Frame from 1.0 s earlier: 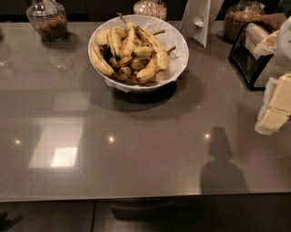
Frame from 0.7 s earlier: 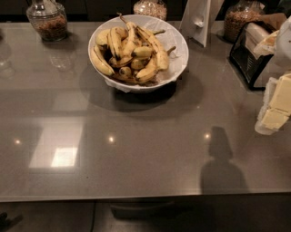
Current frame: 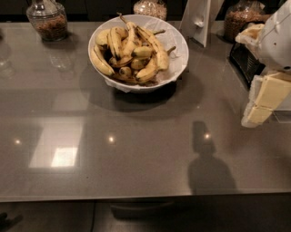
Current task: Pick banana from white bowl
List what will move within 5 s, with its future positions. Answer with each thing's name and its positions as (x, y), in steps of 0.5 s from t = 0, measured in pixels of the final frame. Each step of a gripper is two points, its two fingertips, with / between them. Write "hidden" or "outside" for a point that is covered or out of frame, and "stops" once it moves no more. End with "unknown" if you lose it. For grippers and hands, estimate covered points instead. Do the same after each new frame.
robot gripper with cream fingers: (236, 39)/(244, 125) (213, 27)/(234, 114) (190, 15)/(224, 102) (183, 12)/(220, 98) (163, 2)/(211, 83) (153, 1)/(205, 71) (150, 0)/(203, 68) (149, 1)/(200, 66) (144, 3)/(193, 63) (143, 24)/(181, 60) (144, 39)/(174, 61)

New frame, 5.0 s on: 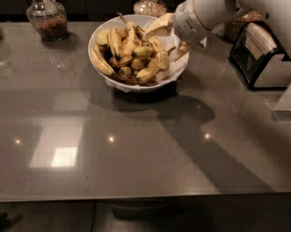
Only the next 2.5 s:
spotted yellow banana: (156, 48) (156, 48) (156, 48) (156, 47) (161, 45) (168, 42)
robot gripper with cream fingers: (144, 39)/(174, 61) (144, 43)/(173, 64) (145, 44)/(170, 63) (147, 44)/(169, 62) (154, 43)/(173, 60) (163, 42)/(179, 57)

